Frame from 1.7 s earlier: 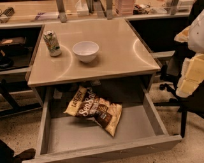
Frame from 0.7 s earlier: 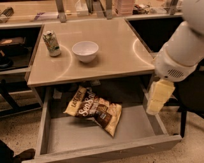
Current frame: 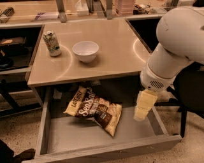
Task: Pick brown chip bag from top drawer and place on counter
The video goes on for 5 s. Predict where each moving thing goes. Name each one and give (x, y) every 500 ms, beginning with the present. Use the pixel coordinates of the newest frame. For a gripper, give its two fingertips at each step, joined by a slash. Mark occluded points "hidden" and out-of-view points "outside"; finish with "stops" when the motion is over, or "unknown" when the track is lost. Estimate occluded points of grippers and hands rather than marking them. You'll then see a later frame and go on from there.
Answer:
brown chip bag: (95, 109) (95, 109) (95, 109) (95, 109) (95, 109) (95, 109) (95, 109) (95, 109) (95, 109) (94, 111) (93, 114)
robot gripper: (138, 119)/(142, 74) (126, 123)/(133, 83) (114, 127)/(123, 93) (108, 127)/(119, 95) (105, 126)/(116, 95) (101, 125)/(113, 94) (96, 124)/(107, 93) (92, 125)/(103, 95) (89, 126)/(100, 97) (90, 125)/(99, 102) (92, 123)/(97, 109)

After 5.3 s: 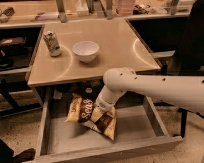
brown chip bag: (93, 115) (96, 110) (106, 103) (120, 96) (129, 82) (134, 68) (134, 55) (132, 48) (132, 44) stops
robot gripper: (93, 121)/(96, 113) (98, 115)/(100, 109) (108, 108)/(111, 101) (121, 101)/(124, 94) (130, 88)/(132, 81) (134, 74)/(137, 66) (135, 61)/(137, 54) (133, 53)/(135, 46) (132, 48)/(134, 42) stops

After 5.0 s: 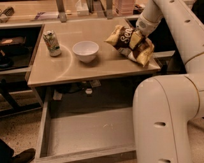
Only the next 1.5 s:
robot gripper: (131, 48)/(133, 42) (130, 48)/(132, 42) (126, 49)/(131, 37) (123, 50)/(129, 32)

